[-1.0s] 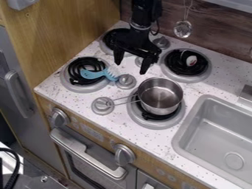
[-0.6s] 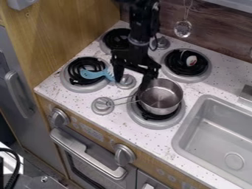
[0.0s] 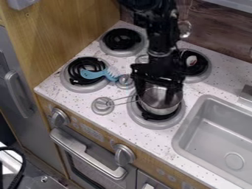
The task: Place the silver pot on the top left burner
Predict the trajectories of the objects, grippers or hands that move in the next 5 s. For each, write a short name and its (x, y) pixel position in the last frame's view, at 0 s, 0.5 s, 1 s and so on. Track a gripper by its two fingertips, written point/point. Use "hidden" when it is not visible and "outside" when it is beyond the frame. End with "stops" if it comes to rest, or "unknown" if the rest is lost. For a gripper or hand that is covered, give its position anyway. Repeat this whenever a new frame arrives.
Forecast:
silver pot: (159, 96) (159, 96) (159, 98) (157, 100) (153, 102) (147, 79) (140, 48) (131, 35) (124, 34) (119, 38) (117, 41)
blue dish brush: (100, 74) (100, 74) (100, 74) (100, 74) (100, 74) (100, 74) (101, 73) (102, 70) (104, 69) stops
black robot gripper: (139, 97)/(167, 104) (154, 99)/(181, 106) (157, 110)/(182, 119) (158, 113)/(177, 123) (165, 115)/(173, 122) (165, 90)/(170, 94) (157, 58)/(163, 62) (144, 44)/(149, 47) (136, 41)/(141, 44) (129, 42)/(137, 46) (117, 37)/(136, 45)

